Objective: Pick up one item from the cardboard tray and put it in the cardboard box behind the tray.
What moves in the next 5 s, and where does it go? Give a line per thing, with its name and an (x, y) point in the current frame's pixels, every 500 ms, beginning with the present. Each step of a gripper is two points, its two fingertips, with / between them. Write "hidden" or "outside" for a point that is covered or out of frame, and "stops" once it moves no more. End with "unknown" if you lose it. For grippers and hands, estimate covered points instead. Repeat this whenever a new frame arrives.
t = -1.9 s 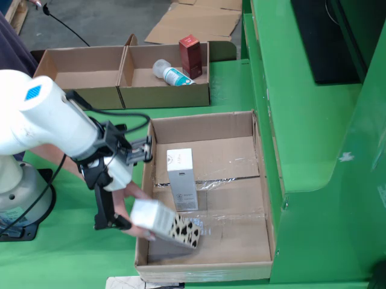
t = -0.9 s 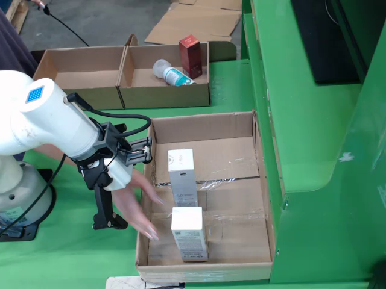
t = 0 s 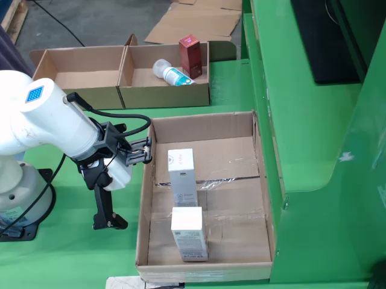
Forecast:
robot's right gripper: (134, 171)/(126, 227) (134, 171)/(126, 227) (134, 171)/(126, 227) (134, 171)/(126, 227) (134, 171)/(126, 227) (134, 171)/(126, 227) (133, 172)/(124, 228) (136, 170)/(128, 226) (144, 175)/(139, 230) (145, 186)/(140, 243) (151, 185)/(144, 244)

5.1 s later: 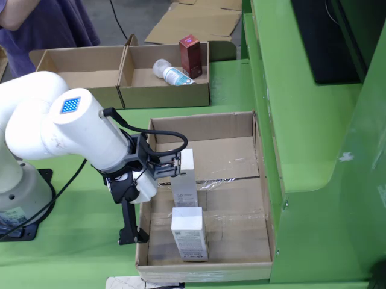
robot's right gripper: (152, 184)/(145, 243) (154, 179)/(146, 241) (166, 181)/(159, 244) (181, 176)/(175, 241) (186, 178)/(179, 243) (191, 181)/(185, 244) (193, 184)/(187, 247) (196, 189)/(190, 252) (194, 194)/(188, 256) (191, 197)/(185, 258) (189, 199)/(183, 260)

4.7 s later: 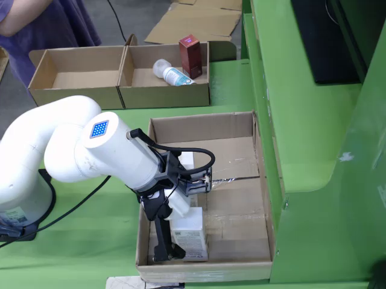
white carton with cow spots: (189, 234) (189, 234) (189, 234) (189, 234) (190, 233) (190, 233) (191, 232) (189, 231) (190, 223) (203, 208) (221, 205)
robot's right gripper: (188, 197)/(182, 258) (191, 200)/(185, 261) (191, 200)/(185, 261) (193, 207)/(189, 258) (196, 219)/(193, 250) (196, 223)/(194, 247) (196, 223)/(194, 247) (195, 223)/(193, 247) (190, 220)/(188, 244) (197, 195)/(195, 221) (221, 189)/(217, 213)

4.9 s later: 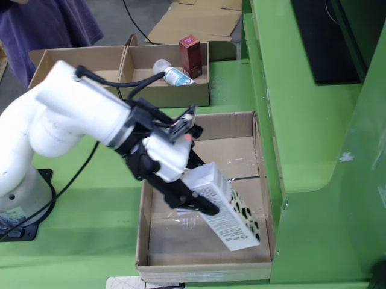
white carton with cow spots: (221, 207) (223, 198) (207, 153) (187, 113) (164, 95) (147, 94) (143, 87) (145, 72) (141, 57) (136, 42) (121, 44)
robot's right gripper: (212, 190)/(208, 216) (216, 178)/(203, 204) (204, 144)/(199, 170) (179, 89)/(183, 111) (161, 86)/(168, 105) (142, 82)/(151, 99) (134, 80)/(146, 93) (140, 61)/(153, 71) (143, 37)/(158, 45) (135, 31)/(151, 36) (115, 36)/(132, 39)

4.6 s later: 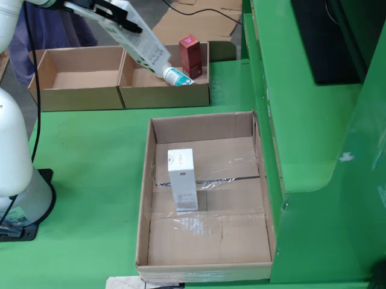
white carton with cow spots: (134, 39) (118, 45) (101, 52) (89, 55) (83, 55) (76, 55) stops
robot's right gripper: (129, 30)/(145, 34) (112, 37)/(129, 40) (94, 41)/(112, 43) (82, 44)/(100, 44) (77, 45)/(96, 43) (68, 46)/(87, 42) (65, 45)/(84, 41) stops

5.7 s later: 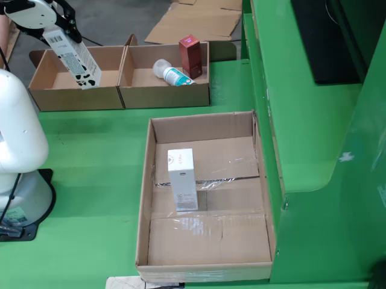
white carton with cow spots: (73, 55) (77, 49) (89, 39) (98, 26) (107, 12) (107, 6) (104, 2) (98, 5) (93, 7) (89, 9) (85, 10)
robot's right gripper: (64, 45)/(84, 41) (68, 42)/(87, 38) (81, 30)/(99, 24) (89, 18)/(107, 10) (96, 4)/outside outside outside outside (79, 4)/outside (76, 2)/outside (75, 11)/(91, 0)

